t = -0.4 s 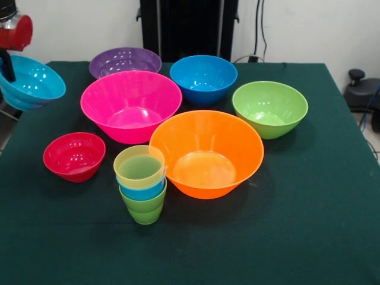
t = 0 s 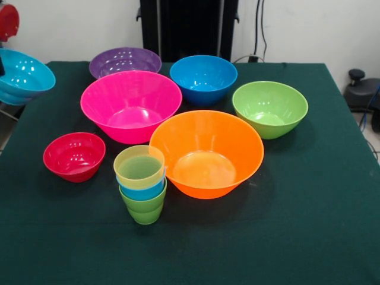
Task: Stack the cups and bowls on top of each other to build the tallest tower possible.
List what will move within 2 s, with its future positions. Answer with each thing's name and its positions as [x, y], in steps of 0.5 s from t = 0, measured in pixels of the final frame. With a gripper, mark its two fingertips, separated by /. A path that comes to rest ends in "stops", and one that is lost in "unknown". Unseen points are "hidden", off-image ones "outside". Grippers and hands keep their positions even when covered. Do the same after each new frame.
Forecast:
light blue bowl: [19, 77] [5, 58] [4, 17] hidden hidden
gripper: [0, 78]/[0, 78] outside outside outside outside

